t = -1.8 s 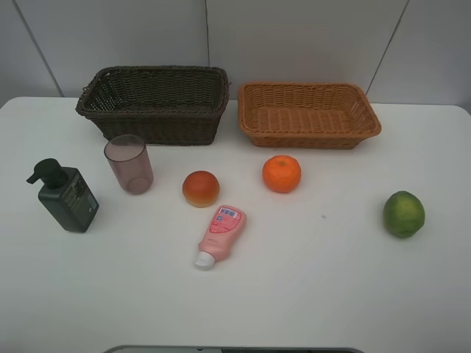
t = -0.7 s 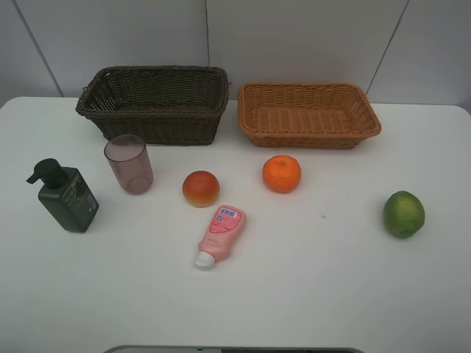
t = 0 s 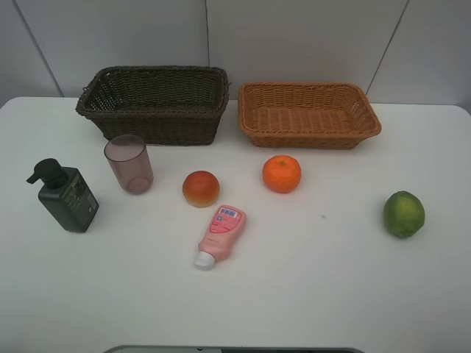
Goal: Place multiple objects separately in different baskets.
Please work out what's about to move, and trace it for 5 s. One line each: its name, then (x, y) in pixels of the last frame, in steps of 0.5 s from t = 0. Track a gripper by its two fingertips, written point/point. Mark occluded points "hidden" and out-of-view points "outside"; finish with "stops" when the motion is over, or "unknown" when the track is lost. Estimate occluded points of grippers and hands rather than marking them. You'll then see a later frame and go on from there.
black robot gripper: outside outside (375, 132)/(433, 128) (326, 140)/(379, 136) (275, 151)/(328, 148) (263, 156)/(314, 160) (257, 157)/(309, 163) (256, 165)/(306, 172) (258, 175)/(304, 181) (263, 182)/(303, 186) (263, 182)/(303, 186)

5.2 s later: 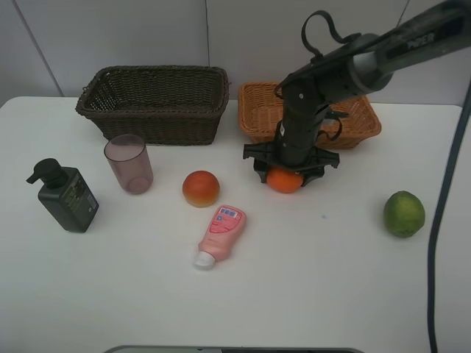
orange: (284, 175) (293, 157) (311, 115) (311, 113) (311, 110) (307, 111) (301, 114) stops
black robot gripper: (263, 182)/(303, 186) (270, 168)/(313, 166) (286, 125)/(333, 120) (288, 121)/(330, 117) (290, 117)/(327, 113) (290, 110)/(330, 106) (291, 101)/(333, 98) (313, 106)/(364, 103) (348, 148)/(406, 142) (362, 204)/(425, 196) (369, 213)/(431, 208)

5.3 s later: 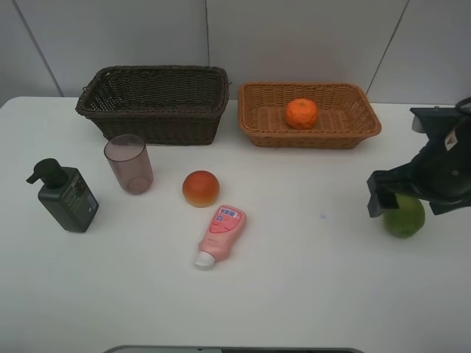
green fruit: (404, 214) (404, 214) (403, 214) (401, 214) (396, 214) (397, 209) (389, 188) (346, 126) (330, 100) (341, 102) (336, 112)
black robot gripper: (372, 217)/(435, 214) (375, 215)/(434, 217) (367, 220)/(427, 222) (362, 224)/(420, 226) (368, 224)/(415, 224) (371, 219)/(416, 218) (364, 199)/(408, 197) (324, 139)/(365, 135) (310, 111)/(346, 106) (323, 111)/(357, 107) (321, 109)/(358, 106)

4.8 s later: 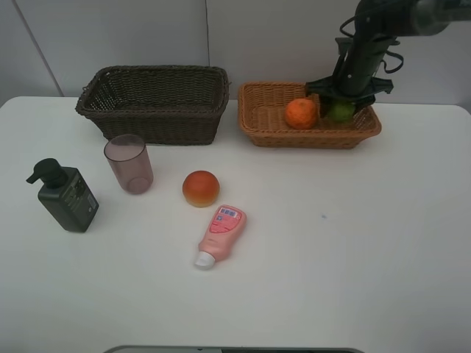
green fruit: (341, 109) (332, 114) (330, 116) stops
black robot gripper: (322, 117)/(355, 113) (319, 101)/(361, 99) (300, 102)/(344, 94) (207, 134)/(254, 117) (163, 156)/(218, 132) (169, 173)/(222, 151) (169, 174)/(222, 153) (167, 173)/(222, 155) (169, 173)/(223, 154) (170, 171)/(224, 153) (172, 179)/(224, 162)

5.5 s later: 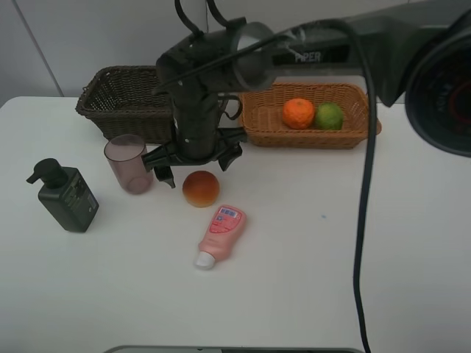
red-yellow peach: (201, 188) (201, 188) (201, 188) (201, 188) (200, 190) (202, 189) (239, 160) (275, 131) (280, 106) (273, 108) (272, 113)
black robot gripper: (174, 188)/(224, 171) (178, 195)/(226, 177) (180, 201)/(225, 183) (181, 204)/(221, 188) (184, 202)/(218, 190) (185, 201)/(219, 189) (221, 171)/(258, 158) (256, 141)/(295, 129) (263, 111)/(298, 107) (256, 109)/(291, 107) (252, 121)/(288, 118)

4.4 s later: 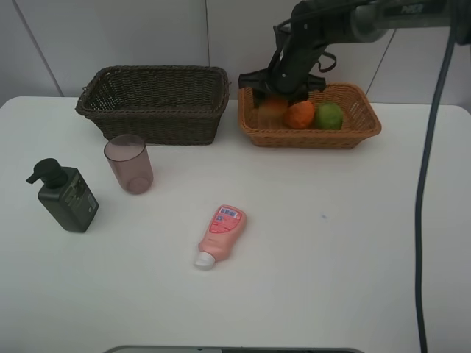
pink bottle with white cap: (221, 236) (221, 236) (221, 236) (221, 236) (221, 236) (221, 236) (222, 237) (224, 238) (226, 239) (227, 240) (215, 209)
black robot gripper: (256, 107)/(291, 105) (255, 116)/(290, 113) (240, 142)/(283, 139) (225, 169)/(276, 165) (210, 196)/(269, 191) (207, 200)/(266, 206) (207, 207)/(262, 216) (209, 216)/(257, 224) (212, 225)/(251, 232) (213, 229)/(249, 235) (198, 201)/(235, 201)

